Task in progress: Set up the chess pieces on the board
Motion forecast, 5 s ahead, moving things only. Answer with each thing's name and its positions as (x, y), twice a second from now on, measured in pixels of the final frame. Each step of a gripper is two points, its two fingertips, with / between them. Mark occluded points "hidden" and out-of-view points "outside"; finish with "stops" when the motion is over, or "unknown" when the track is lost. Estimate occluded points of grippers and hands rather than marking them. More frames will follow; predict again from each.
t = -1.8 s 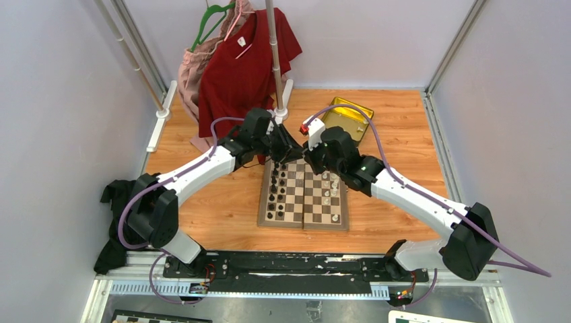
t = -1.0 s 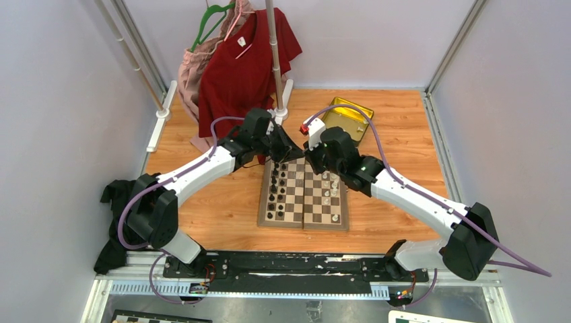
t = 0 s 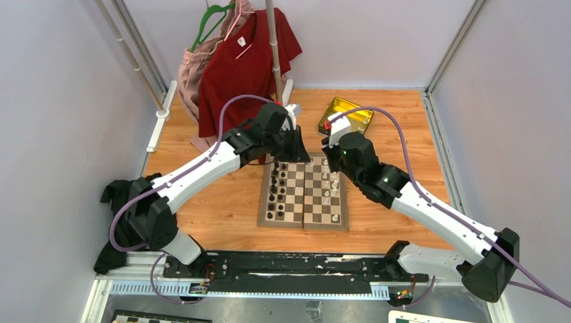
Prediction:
white chess piece: (310, 162) hidden hidden hidden hidden hidden hidden hidden hidden hidden (335, 210)
left gripper: (310, 160)/(309, 162) (319, 186)/(316, 188) (324, 202)/(320, 204) (332, 208)/(329, 210) (336, 209)/(333, 211) (337, 209)/(333, 211) (336, 209)/(332, 211) (335, 210)/(332, 211) (340, 208)/(331, 214) (346, 190)/(330, 203) (342, 166)/(323, 186)
right gripper: (324, 148)/(330, 166) (354, 142)/(358, 154) (368, 140)/(375, 150) (370, 140)/(378, 149) (371, 140)/(379, 148) (371, 140)/(379, 149) (370, 140)/(378, 149) (369, 140)/(377, 149) (369, 140)/(377, 149) (367, 127)/(376, 134) (361, 109)/(373, 114)

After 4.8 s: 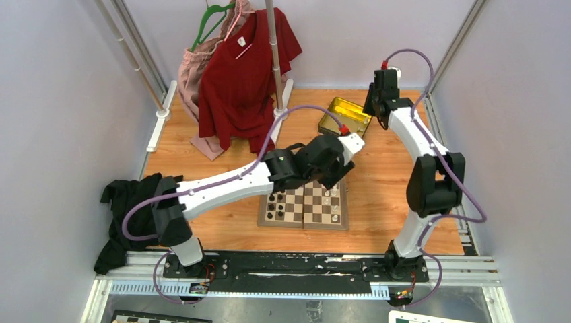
left gripper: (349, 170)/(329, 188) (329, 159)/(311, 181) (324, 150)/(306, 178) (320, 150)/(302, 179) (318, 149)/(300, 179) (316, 147)/(299, 177) (310, 148)/(294, 179) (298, 153)/(284, 183) stops
right gripper: (364, 111)/(375, 116) (356, 106)/(369, 110) (356, 111)/(368, 113) (358, 116)/(369, 118) (360, 118)/(369, 120) (362, 120)/(368, 121) (360, 118)/(364, 119) (352, 117)/(357, 118) (346, 148)/(350, 148) (340, 179)/(344, 179) (335, 193)/(340, 193)

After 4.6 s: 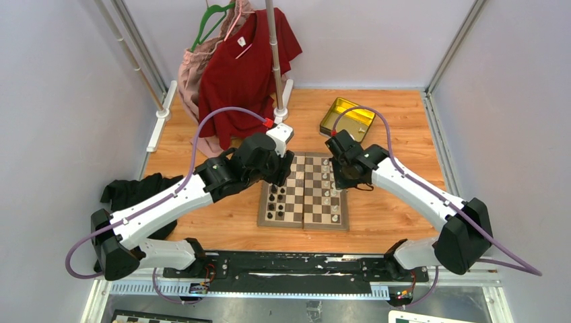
right gripper: (338, 186)/(343, 186) (334, 195)/(339, 195) (333, 198)/(337, 198) (333, 199)/(337, 199) (333, 200)/(337, 200) (333, 200)/(337, 200) (333, 200)/(337, 200) (332, 201)/(338, 200) (331, 202)/(340, 200) (329, 190)/(338, 189) (332, 156)/(342, 156)

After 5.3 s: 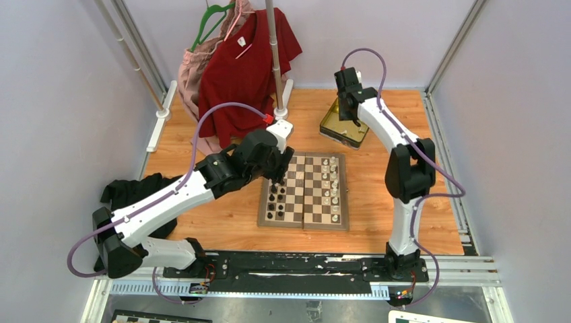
white chess pawn: (360, 130) (360, 130) (360, 130) (360, 130) (359, 130) (359, 130) hidden hidden hidden (319, 136) (311, 142)
left gripper: (294, 150)/(280, 181) (293, 144)/(280, 175) (293, 140)/(279, 170) (292, 139)/(279, 170) (292, 139)/(279, 170) (292, 139)/(279, 171) (291, 140)/(279, 171) (290, 139)/(280, 169) (290, 137)/(284, 163) (287, 135)/(289, 143) (301, 136)/(298, 149)
right gripper: (344, 120)/(356, 121) (349, 124)/(361, 125) (354, 127)/(365, 128) (355, 128)/(363, 128) (356, 128)/(361, 128) (355, 127)/(359, 128) (349, 124)/(352, 125) (340, 121)/(342, 123) (329, 124)/(330, 127) (320, 134)/(321, 138) (312, 141)/(313, 144)

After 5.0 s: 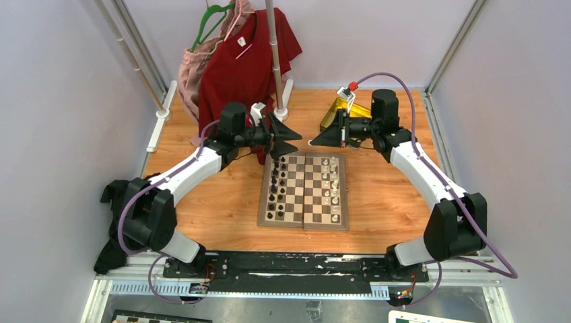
white chess pawn: (310, 143) (309, 145) (310, 145) (311, 146) (312, 144) (312, 144) (313, 144) (313, 144) (314, 143) (314, 150) (309, 174)
left gripper: (302, 137)/(298, 149) (303, 131)/(301, 144) (307, 129)/(307, 141) (311, 132)/(311, 143) (312, 136)/(312, 147) (313, 138)/(313, 148) (314, 140)/(313, 146) (314, 141)/(312, 145) (314, 139)/(313, 144) (315, 146)/(313, 150) (309, 171)/(308, 174)
right gripper: (311, 141)/(312, 145) (310, 143)/(310, 147) (311, 143)/(312, 147) (313, 144)/(313, 147) (313, 142)/(314, 146) (314, 142)/(314, 146) (314, 142)/(315, 146) (315, 143)/(315, 146) (317, 141)/(316, 148) (323, 144)/(320, 152) (341, 145)/(346, 157)

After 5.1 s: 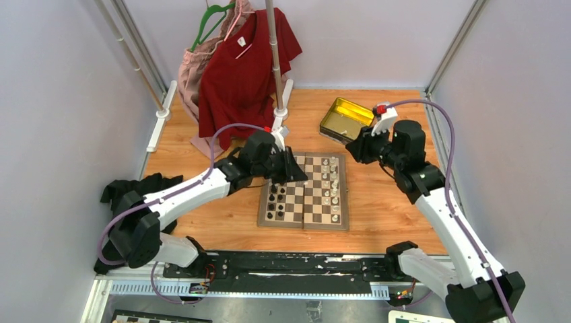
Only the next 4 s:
left gripper: (308, 178)/(306, 181) (310, 199)/(307, 203) (313, 211)/(309, 215) (316, 217)/(312, 219) (319, 218)/(315, 220) (323, 218)/(319, 220) (326, 217)/(323, 219) stops
right gripper: (346, 145)/(353, 158) (351, 160)/(355, 176) (355, 167)/(357, 185) (359, 168)/(360, 188) (359, 168)/(360, 189) (358, 169)/(359, 190) stops

